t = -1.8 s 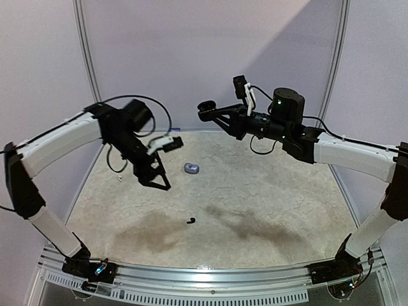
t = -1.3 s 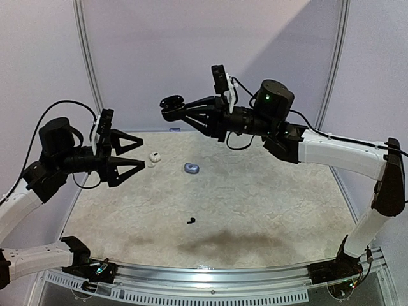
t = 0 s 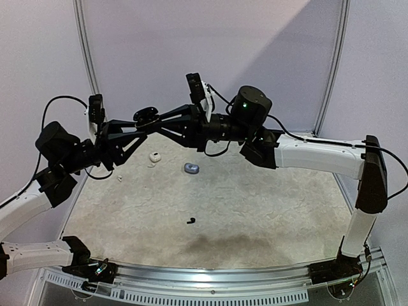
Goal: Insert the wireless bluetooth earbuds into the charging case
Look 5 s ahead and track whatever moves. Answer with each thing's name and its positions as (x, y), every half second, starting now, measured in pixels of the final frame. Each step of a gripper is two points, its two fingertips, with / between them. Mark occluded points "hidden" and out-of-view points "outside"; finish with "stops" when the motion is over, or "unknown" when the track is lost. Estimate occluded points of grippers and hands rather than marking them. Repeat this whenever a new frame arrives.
black charging case: (147, 120) (143, 123) (138, 125) (136, 129) (134, 134) (132, 139) stops
black earbud: (191, 221) (191, 221) (191, 221) (191, 221) (191, 221) (192, 222) (193, 222) (193, 222) (195, 222) (197, 222) (197, 214)
robot's left gripper: (145, 125)/(145, 134) (146, 127)/(146, 132) (142, 132)/(144, 134) (131, 137)/(133, 140) (130, 144)/(132, 146) stops
robot's right gripper: (155, 127)/(155, 121) (154, 128)/(154, 123) (160, 131)/(168, 127) (178, 180)/(196, 178) (185, 215)/(200, 211) (191, 222)/(204, 216) (194, 227)/(206, 219) (184, 216)/(195, 210) (189, 221)/(198, 217) (192, 221)/(197, 218) (195, 220)/(199, 218)

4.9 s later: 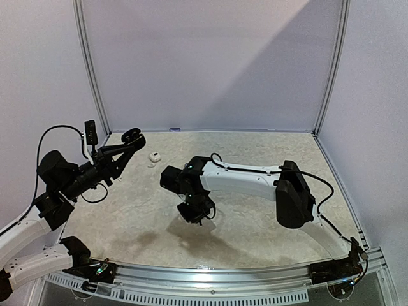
black earbud: (200, 222) (183, 177) (167, 131) (148, 119) hidden hidden hidden hidden hidden hidden hidden
robot's right gripper: (195, 220)/(199, 218) (193, 218)/(197, 216) (174, 128)/(179, 126) (137, 118)/(141, 114) (132, 127)/(135, 122) (135, 130)/(138, 125) (138, 132)/(141, 127) (138, 134)/(141, 128) (138, 136)/(140, 130) (136, 140)/(140, 133) (135, 139)/(139, 130)

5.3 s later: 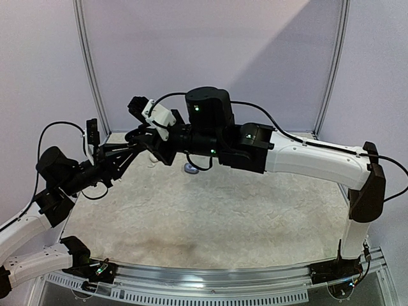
black charging case: (138, 141) (140, 146) (144, 156) (148, 168) (151, 167) (152, 165) (152, 163) (159, 161) (208, 153) (224, 179) (230, 180)
robot's left gripper: (136, 146)/(137, 149) (135, 146)/(137, 150) (141, 162)/(143, 169) (143, 166)/(145, 173) (146, 165)/(147, 171) (148, 165)/(148, 170) (148, 162)/(148, 168) (147, 153)/(149, 170) (138, 145)/(154, 161) (130, 132)/(150, 136) (134, 153)/(154, 148)
robot's right gripper: (134, 140)/(140, 129) (133, 142)/(140, 128) (135, 117)/(146, 107) (143, 158)/(151, 148) (163, 161)/(175, 140) (151, 161)/(154, 149) (152, 164)/(153, 157) (154, 162)/(155, 156) (206, 146)/(210, 147) (225, 175)/(229, 177) (227, 173)/(237, 180)

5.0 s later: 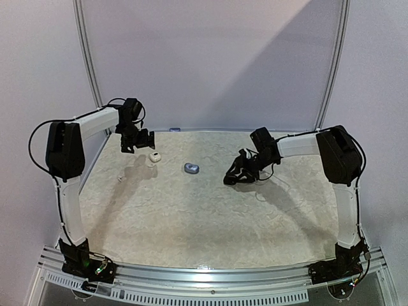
white charging case: (155, 157) (155, 157) (155, 157) (155, 156) (155, 155) (165, 152) (173, 190) (175, 216) stops
robot's left gripper: (134, 152)/(154, 148) (143, 153)/(162, 148) (147, 157)/(162, 153) (148, 158)/(160, 155) (150, 155)/(160, 154) (158, 133)/(167, 135) (173, 204)/(171, 215) (177, 212)/(174, 224) (179, 173)/(176, 192) (146, 156)/(154, 163) (149, 160)/(155, 166)
robot's right gripper: (228, 174)/(236, 181) (230, 170)/(249, 177) (235, 173)/(255, 178) (236, 172)/(256, 176) (236, 169)/(256, 174) (237, 156)/(257, 160) (227, 153)/(246, 152) (227, 161)/(246, 158) (226, 156)/(245, 152) (222, 154)/(241, 150) (219, 155)/(238, 151)

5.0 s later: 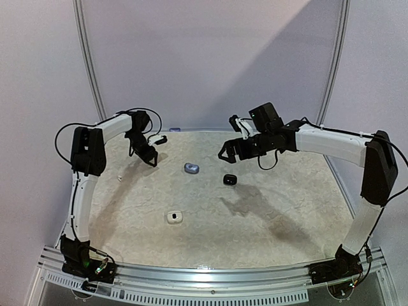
white earbud: (151, 166) (151, 166) (154, 169) (174, 184) (199, 201) (216, 214) stops
white earbud: (120, 178) (120, 178) (120, 178) hidden hidden hidden (120, 178) (121, 179) (127, 182) (132, 184) (159, 190)
robot's left gripper: (149, 160)/(155, 166) (151, 164)/(155, 167) (153, 167)/(155, 168) (175, 191)/(177, 193) (208, 204)/(210, 207) (210, 199)/(216, 207) (146, 160)/(150, 162) (110, 171)/(120, 173) (115, 177)/(120, 178) (127, 182)/(130, 183) (179, 191)/(181, 193)
robot's right gripper: (219, 156)/(238, 152) (219, 156)/(238, 152) (219, 157)/(238, 153) (221, 156)/(240, 152) (237, 159)/(259, 154) (241, 157)/(263, 153) (235, 155)/(256, 152) (229, 152)/(250, 150) stops

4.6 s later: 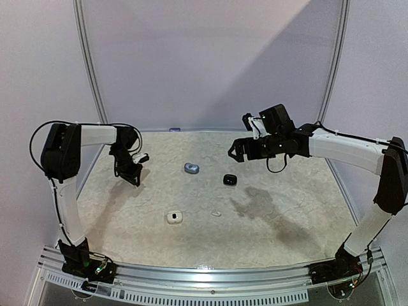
white charging case: (175, 217) (175, 217) (175, 217) (175, 217) (175, 217) (175, 217) (175, 216) (176, 199) (171, 140) (163, 140) (159, 139)
white earbud: (136, 185) (168, 191) (197, 196) (194, 196) (194, 196) hidden hidden hidden (194, 196) stops
robot's left gripper: (136, 184)/(139, 185) (186, 193)/(189, 195) (193, 193)/(201, 201) (171, 162)/(179, 172) (125, 179)/(136, 182) (120, 170)/(132, 175) (119, 168)/(132, 173) (122, 167)/(133, 172) (141, 152)/(146, 163) (151, 143)/(156, 151) (154, 138)/(156, 143)
robot's right gripper: (229, 153)/(250, 151) (230, 154)/(251, 152) (232, 155)/(254, 152) (218, 153)/(234, 142) (168, 213)/(166, 188) (179, 231)/(175, 208) (176, 225)/(174, 211) (180, 215)/(180, 203) (167, 146)/(172, 129) (157, 154)/(159, 136) (154, 155)/(156, 137)

